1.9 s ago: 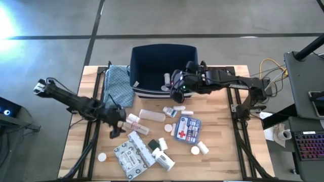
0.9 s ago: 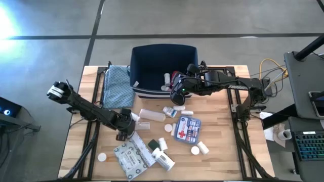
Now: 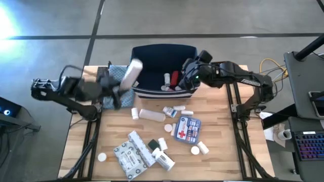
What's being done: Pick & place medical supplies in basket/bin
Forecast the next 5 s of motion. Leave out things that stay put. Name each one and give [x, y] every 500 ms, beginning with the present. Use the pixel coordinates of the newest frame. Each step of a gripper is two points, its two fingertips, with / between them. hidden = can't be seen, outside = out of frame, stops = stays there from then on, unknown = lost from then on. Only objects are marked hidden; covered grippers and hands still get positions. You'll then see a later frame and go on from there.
tall translucent tube bottle: [131, 75] [155, 51] [154, 65] [153, 76] stops
small white pill bottle: [135, 113] [133, 114] [130, 114] [127, 115] [122, 115] [116, 115] [113, 116] [112, 117] [114, 125] [114, 128] [113, 129]
robot's left gripper: [128, 82]/[131, 86] [148, 60]/[151, 64] [140, 59]/[145, 68] [122, 93]/[125, 101] [124, 115]/[131, 115] [119, 112]/[127, 113] [111, 110]/[120, 111] [109, 115]/[118, 115] [113, 120]/[122, 120] [114, 119]/[120, 124] [118, 121]/[123, 128]
robot's right gripper: [182, 70]/[189, 62] [192, 66]/[199, 58] [199, 70]/[207, 62] [191, 76]/[197, 68] stops

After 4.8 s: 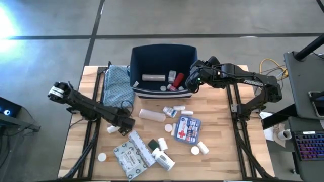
small white pill bottle: [113, 129] [113, 129] [113, 130] hidden hidden hidden [152, 74] stops
robot's left gripper: [117, 120]/[123, 126] [113, 124]/[117, 132] [117, 128]/[120, 134] [118, 124]/[120, 129] [137, 64]/[140, 69] [135, 53]/[142, 62] [117, 107]/[122, 116] [103, 144]/[104, 155] [103, 151]/[103, 163] [105, 151]/[106, 162] [102, 152]/[103, 161]
robot's right gripper: [191, 74]/[198, 67] [191, 74]/[198, 68] [191, 74]/[198, 68] [191, 73]/[198, 67] [190, 72]/[197, 66] [192, 74]/[199, 68] [187, 76]/[194, 70] [185, 78]/[191, 71] stops

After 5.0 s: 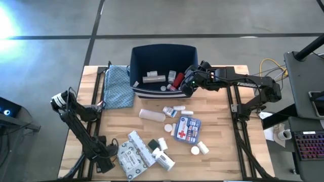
small white pill bottle: [152, 74] [152, 74] [152, 74] [152, 74] [152, 74] [152, 74] [152, 74] [151, 71] [151, 66] [153, 65] [154, 67]
amber pill bottle with white cap: hidden hidden [110, 127] [129, 81] [150, 70] [159, 88] [157, 88] [150, 85] hidden hidden [148, 77]
navy striped fabric basket: [165, 71] [165, 71] [165, 71] [165, 71] [165, 71] [165, 71] [164, 71] [163, 73] [162, 63] [162, 58] [161, 60]
red bandage roll: [178, 80] [178, 80] [178, 80] [178, 80] [178, 80] [178, 80] [178, 80] [179, 74] [180, 67] hidden hidden
robot's left gripper: [102, 152]/[103, 161] [105, 150]/[106, 156] [110, 129]/[113, 133] [129, 77]/[131, 81] [147, 58]/[151, 61] [135, 72]/[139, 82] [117, 106]/[120, 116] [113, 117]/[115, 126] [113, 116]/[115, 125] [115, 115]/[117, 124] [118, 116]/[121, 125]
robot's right gripper: [185, 79]/[191, 73] [185, 79]/[191, 73] [185, 78]/[191, 72] [183, 76]/[190, 70] [185, 77]/[191, 71] [182, 82]/[187, 75] [163, 97]/[164, 88] [155, 115]/[157, 107] [156, 105]/[161, 97] [158, 93]/[164, 84] [166, 59]/[174, 57]

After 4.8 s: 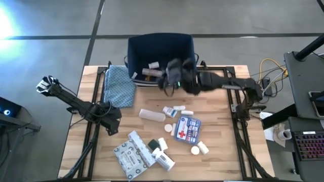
tall translucent tube bottle: [153, 73] [153, 74] [153, 84] [154, 92] stops
small white pill bottle: [154, 65] [154, 69] [155, 78] [156, 86] stops
amber pill bottle with white cap: [148, 76] [148, 77] [148, 87] [149, 95] stops
navy striped fabric basket: [161, 60] [161, 60] [161, 70] [164, 77] stops
red bandage roll: hidden [179, 71] [179, 80] [180, 86] [180, 86] [180, 86] [180, 86] [180, 86] [180, 86] [180, 86] hidden
robot's right gripper: [163, 66]/[171, 62] [163, 71]/[169, 68] [157, 90]/[162, 87] [161, 68]/[166, 64] [178, 112]/[182, 106] [176, 139]/[179, 132] [169, 131]/[172, 124] [165, 133]/[169, 123] [163, 133]/[167, 125] [161, 128]/[164, 123] [160, 75]/[167, 70]

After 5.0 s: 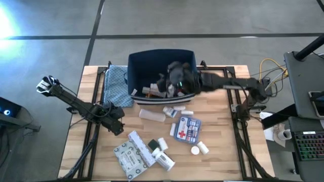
amber pill bottle with white cap: [195, 150] [195, 150] hidden hidden hidden [176, 93] hidden hidden [166, 83] [167, 83] hidden
robot's left gripper: [121, 116]/[125, 124] [122, 116]/[126, 124] [122, 116]/[125, 124] [122, 116]/[125, 124] [122, 116]/[125, 124] [122, 116]/[125, 124] [121, 122]/[125, 129] [116, 132]/[120, 139] [109, 141]/[115, 146] [110, 158]/[118, 160] [119, 163]/[127, 165]
robot's right gripper: [160, 75]/[167, 70] [164, 102]/[169, 93] [196, 149]/[200, 140] [194, 154]/[197, 146] [193, 153]/[195, 147] [179, 108]/[185, 104] [167, 73]/[174, 69] [162, 81]/[170, 72] [161, 96]/[170, 87] [161, 110]/[167, 100] [159, 116]/[163, 105]

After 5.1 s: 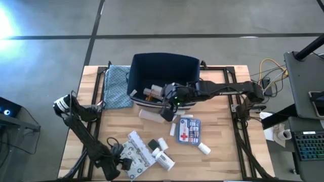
large white medicine bottle: [164, 159] [168, 155] [170, 152] stops
small white pill bottle: [163, 144] [165, 141] [165, 138] [166, 135] [166, 135] [166, 135] [166, 135] [167, 135] hidden hidden hidden
patterned gauze packet: [132, 160] [134, 157] [135, 156] stops
long white packet: [142, 149] [144, 147] [145, 146] [146, 145] [146, 145] [147, 144] stops
robot's left gripper: [119, 163]/[128, 165] [122, 160]/[130, 162] [125, 157]/[133, 159] [125, 157]/[133, 159] [125, 161]/[132, 165] [125, 157]/[132, 160] [126, 153]/[132, 156] stops
robot's right gripper: [158, 112]/[163, 100] [164, 130]/[162, 116] [170, 137]/[170, 125] [174, 127]/[178, 116] [161, 141]/[163, 132] [155, 152]/[160, 144] [146, 146]/[152, 140] [149, 143]/[152, 131] [158, 147]/[154, 134] [161, 145]/[157, 134] [158, 146]/[154, 134]

